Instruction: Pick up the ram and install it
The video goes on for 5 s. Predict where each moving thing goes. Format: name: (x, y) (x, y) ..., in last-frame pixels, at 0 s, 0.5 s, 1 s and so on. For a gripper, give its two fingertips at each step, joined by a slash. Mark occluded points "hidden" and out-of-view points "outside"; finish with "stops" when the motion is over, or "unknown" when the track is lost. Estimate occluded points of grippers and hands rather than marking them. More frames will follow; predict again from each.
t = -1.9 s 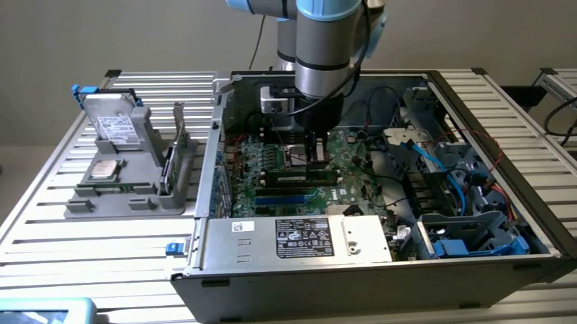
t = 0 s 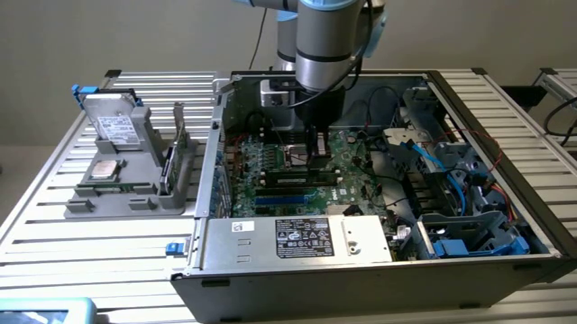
gripper: (311, 167)/(313, 175) (312, 167)/(314, 175) (314, 167)/(315, 175) (314, 167)/(316, 175) (314, 167)/(316, 175) (314, 167)/(316, 175) (316, 171)/(316, 171) (319, 171)/(319, 171) stops

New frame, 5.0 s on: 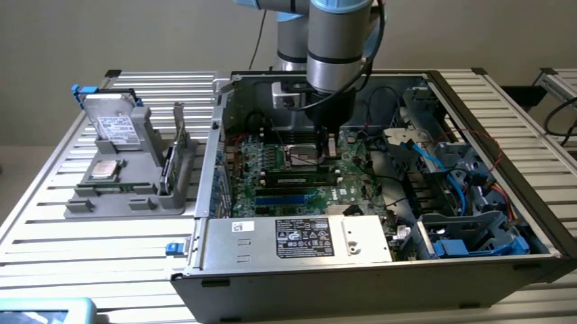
gripper: (322, 172)/(322, 172) (322, 172)/(322, 172) (322, 172)/(322, 172) (322, 173)/(322, 173) (322, 173)/(322, 174) (321, 174)/(321, 174) (317, 171)/(317, 171) (310, 170)/(310, 170) (301, 170)/(301, 171) (293, 171)/(293, 171) (292, 172)/(292, 172)

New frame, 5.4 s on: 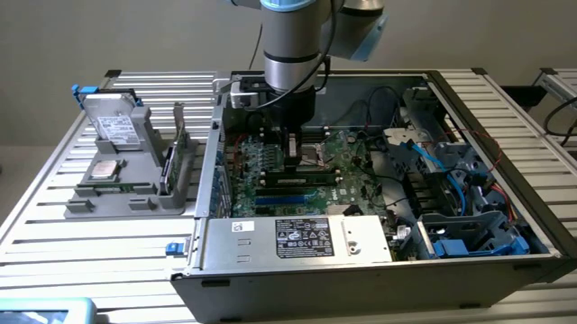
gripper: (290, 172)/(290, 172) (290, 173)/(290, 174) (289, 175)/(289, 175) (289, 175)/(289, 175) (289, 175)/(289, 175) (292, 172)/(292, 172) (297, 171)/(297, 171) (302, 170)/(302, 170) stops

